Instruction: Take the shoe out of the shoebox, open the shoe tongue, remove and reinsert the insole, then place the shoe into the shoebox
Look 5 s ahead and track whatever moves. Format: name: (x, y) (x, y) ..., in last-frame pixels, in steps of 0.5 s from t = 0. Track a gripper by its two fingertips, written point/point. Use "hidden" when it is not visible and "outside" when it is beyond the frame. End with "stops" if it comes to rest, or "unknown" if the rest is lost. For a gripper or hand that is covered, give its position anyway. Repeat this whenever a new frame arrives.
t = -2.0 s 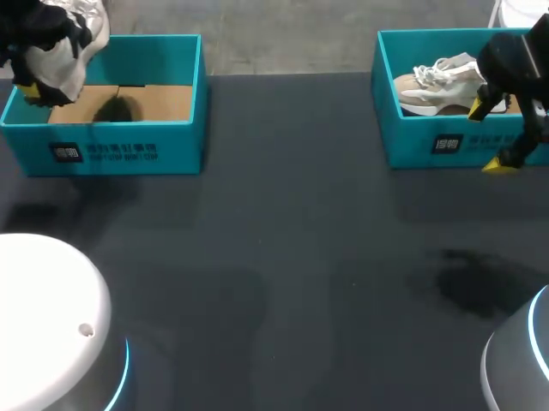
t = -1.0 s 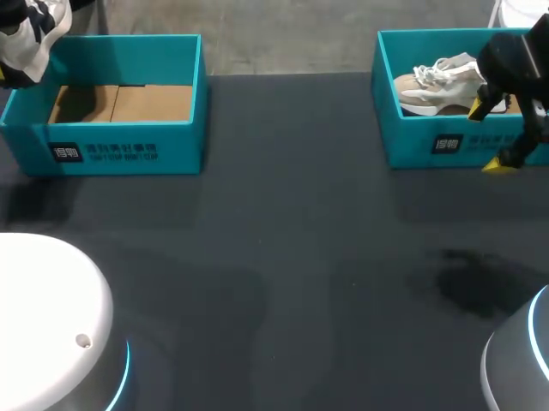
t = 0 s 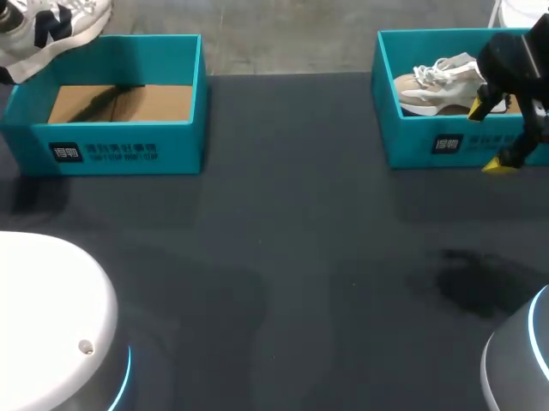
white sneaker with black logo: (50, 31) (61, 42) (67, 55) (74, 59) (81, 62) (94, 70) (105, 82) (109, 90) (111, 95) stops
robot's left gripper: outside outside outside outside (11, 64)/(1, 63) (28, 69)/(18, 68) (41, 82)/(32, 81) (47, 91)/(38, 90) (50, 97)/(42, 96) stops

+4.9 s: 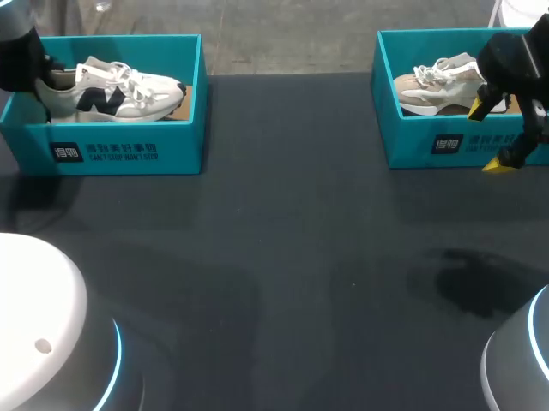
white sneaker with black logo: (109, 94) (108, 98) (108, 103) (111, 111) (113, 118) (115, 122) (116, 126) stops
robot's left gripper: (49, 98)/(41, 98) (47, 104)/(38, 104) (45, 110)/(36, 110) (50, 124)/(41, 123) (53, 129)/(44, 128) (54, 134)/(46, 134) (56, 135)/(48, 135) (64, 133)/(40, 131) (65, 114)/(36, 112) (56, 97)/(23, 96) (47, 94)/(5, 95)

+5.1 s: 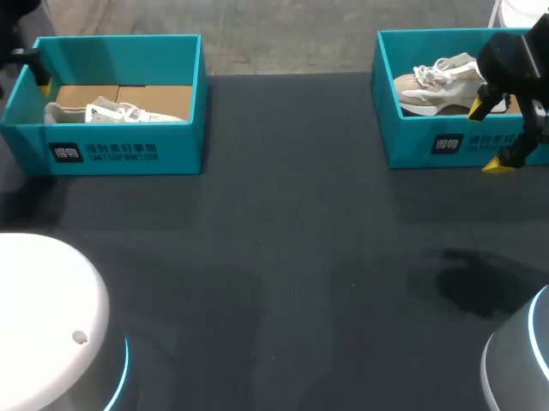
robot's right gripper: (488, 170)/(475, 123) (490, 155)/(484, 110) (487, 103)/(506, 70) (476, 70)/(514, 52) (475, 74)/(516, 58) (490, 54)/(538, 52) (492, 40)/(537, 42) (503, 42)/(545, 44) (509, 50)/outside (503, 58)/(531, 59) (503, 67)/(524, 68)

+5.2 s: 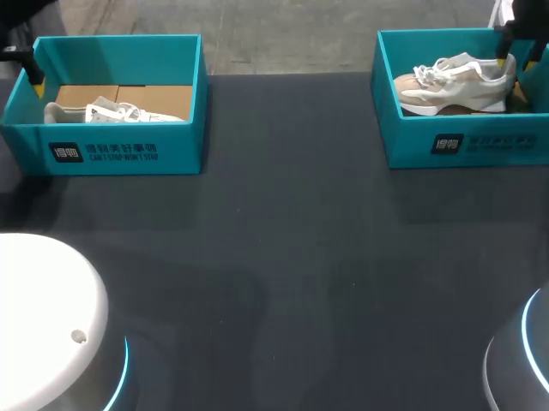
beige and white sneaker: (456, 87) (456, 87) (456, 87) (456, 87) (459, 89) (467, 80) (470, 63) (477, 46) (485, 29) stops
robot's right gripper: (502, 68)/(523, 69) (502, 72)/(523, 73) (500, 79)/(523, 80) (498, 87)/(518, 89) (506, 91)/(512, 92) (516, 79)/(523, 79) (522, 60)/(529, 60) (536, 41)/(543, 40) (544, 17)/outside stops

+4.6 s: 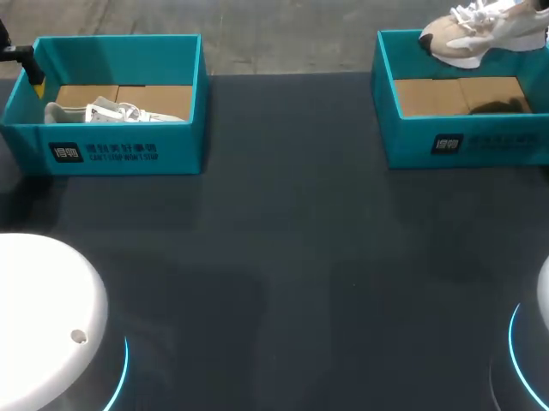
beige and white sneaker: (487, 30) (486, 31) (468, 31) (442, 42) (415, 60) (392, 80) (373, 97) (354, 115) (331, 129) (317, 142) (314, 146)
robot's right gripper: (547, 19)/outside (546, 18)/outside (530, 15)/(538, 15) (507, 27)/(516, 26) (481, 42)/(490, 40) (455, 62)/(463, 60) (435, 79)/(444, 77) (423, 90)/(432, 89) (408, 104)/(416, 102) (392, 122)/(401, 121) (391, 121)/(400, 120)

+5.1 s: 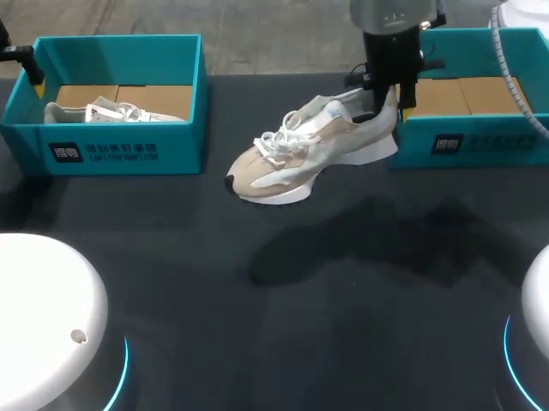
beige and white sneaker: (314, 146) (267, 181) (232, 212) (240, 245) (254, 255) (257, 257) stops
robot's right gripper: (391, 121)/(400, 120) (349, 156)/(358, 155) (319, 188)/(327, 187) (317, 220)/(325, 219) (328, 232)/(336, 232) (333, 237)/(340, 236) (330, 240)/(338, 240) (311, 236)/(341, 234) (295, 221)/(341, 212) (294, 197)/(337, 175) (308, 183)/(337, 146)

